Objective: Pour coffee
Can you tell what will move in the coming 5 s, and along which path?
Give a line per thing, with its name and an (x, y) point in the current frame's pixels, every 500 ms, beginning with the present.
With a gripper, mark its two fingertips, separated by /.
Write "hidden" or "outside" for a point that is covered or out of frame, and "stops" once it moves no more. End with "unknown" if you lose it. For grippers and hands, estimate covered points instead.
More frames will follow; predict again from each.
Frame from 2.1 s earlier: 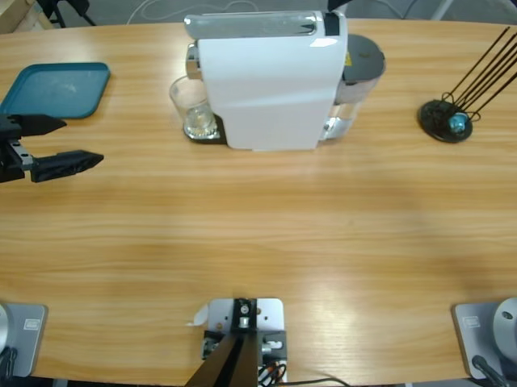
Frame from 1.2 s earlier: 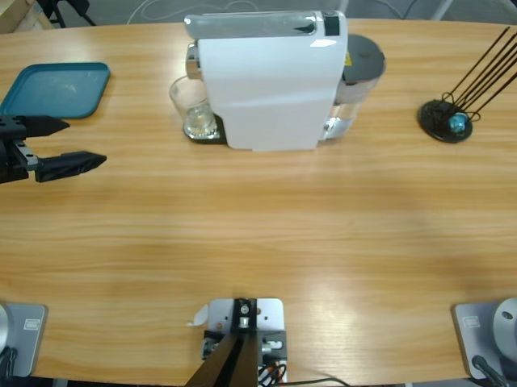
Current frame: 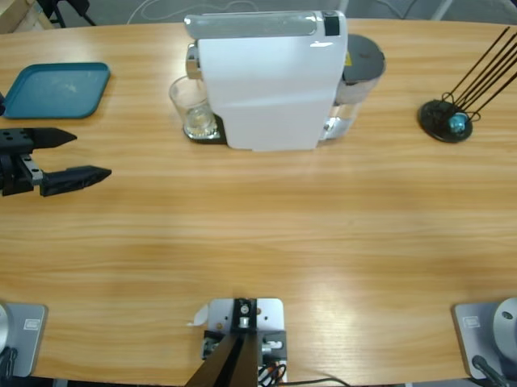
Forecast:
robot's left gripper: (49, 126)/(78, 161) (56, 125)/(83, 161) (55, 133)/(81, 168) (53, 137)/(77, 173) (53, 139)/(77, 175) (56, 142)/(79, 180) (63, 149)/(83, 191) (58, 147)/(78, 191) (54, 145)/(76, 187) (48, 142)/(71, 183) (39, 136)/(65, 176)
robot's right gripper: outside (404, 90)/(456, 63) (459, 168)/(504, 126) (462, 164)/(507, 122) (459, 163)/(503, 122) (453, 168)/(498, 126) (472, 163)/outside (513, 162)/outside (501, 174)/outside stops

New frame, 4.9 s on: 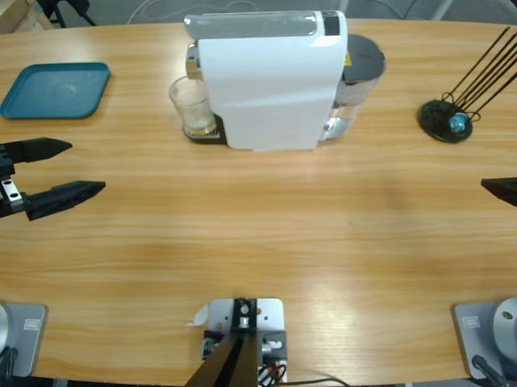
robot's left gripper: (39, 137)/(65, 177) (7, 114)/(32, 156) outside/(15, 134) (28, 75)/(58, 126) (64, 54)/(82, 104) (115, 51)/(127, 95) (139, 46)/(152, 86) (152, 55)/(163, 94) (160, 63)/(170, 99) (169, 64)/(179, 100) (175, 73)/(181, 96)
robot's right gripper: (497, 174)/outside (497, 174)/outside (495, 176)/outside (493, 177)/outside (466, 183)/(514, 130) (466, 183)/(514, 130) (464, 184)/(511, 131) (455, 185)/(502, 133) (446, 182)/(492, 130) (443, 182)/(490, 131) (442, 183)/(488, 132)

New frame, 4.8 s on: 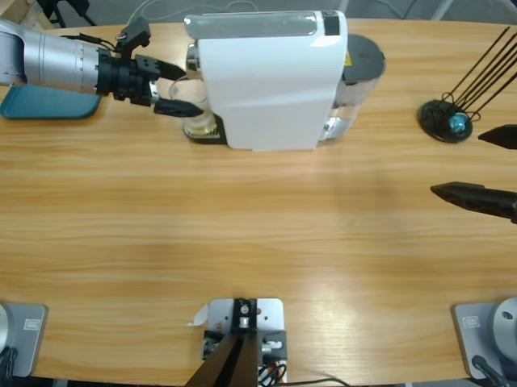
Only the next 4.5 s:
clear glass cup: (193, 106) (194, 106) (177, 101) (129, 89) (54, 70) (45, 63) (54, 69) (63, 75) stops
robot's left gripper: (174, 71)/(181, 97) (179, 83)/(179, 83) (173, 82)/(173, 82) (111, 66)/(111, 66) (27, 50)/(27, 50) (28, 50)/(28, 50) (22, 65)/(57, 65) (26, 63)/(63, 65) outside/(2, 57) outside
robot's right gripper: (443, 182)/(490, 131) (439, 184)/(485, 133) (439, 184)/(485, 133) (439, 184)/(485, 133) (439, 183)/(485, 133) (439, 184)/(485, 133) (439, 181)/(485, 130) (439, 180)/(485, 129) (447, 175)/(495, 124) (470, 165)/outside

